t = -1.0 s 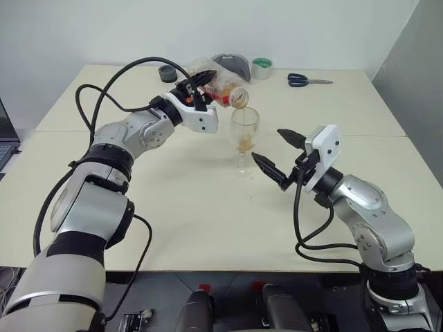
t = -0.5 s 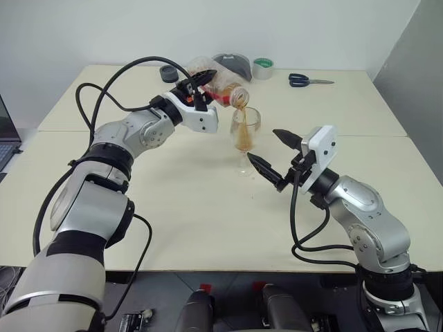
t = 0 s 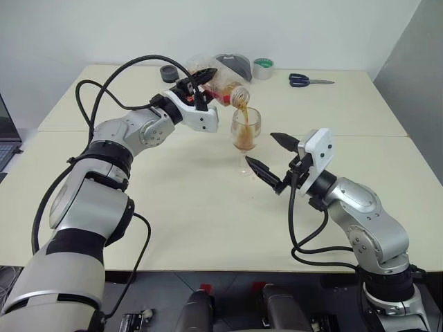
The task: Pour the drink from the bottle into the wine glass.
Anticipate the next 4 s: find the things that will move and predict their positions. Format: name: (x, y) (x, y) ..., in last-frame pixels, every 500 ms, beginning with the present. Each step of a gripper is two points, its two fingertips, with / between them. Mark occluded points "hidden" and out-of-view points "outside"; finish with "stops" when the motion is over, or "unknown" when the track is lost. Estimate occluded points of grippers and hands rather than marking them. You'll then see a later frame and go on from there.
clear plastic bottle with red label: (216, 80) (216, 80) (216, 79) (215, 79) (220, 72) (201, 68) (163, 127) (157, 135) (157, 140)
left gripper: (217, 68)/(215, 92) (217, 69)/(215, 92) (217, 69)/(214, 91) (216, 68)/(214, 91) (218, 59)/(217, 82) (188, 66)/(210, 75) (148, 131)/(172, 131) (141, 142)/(170, 142) (138, 150)/(174, 151)
right gripper: (245, 156)/(270, 133) (245, 158)/(270, 135) (244, 158)/(269, 136) (244, 159)/(269, 137) (244, 156)/(269, 133) (243, 158)/(267, 133) (228, 178)/(248, 149) (225, 183)/(244, 154) (225, 183)/(243, 155)

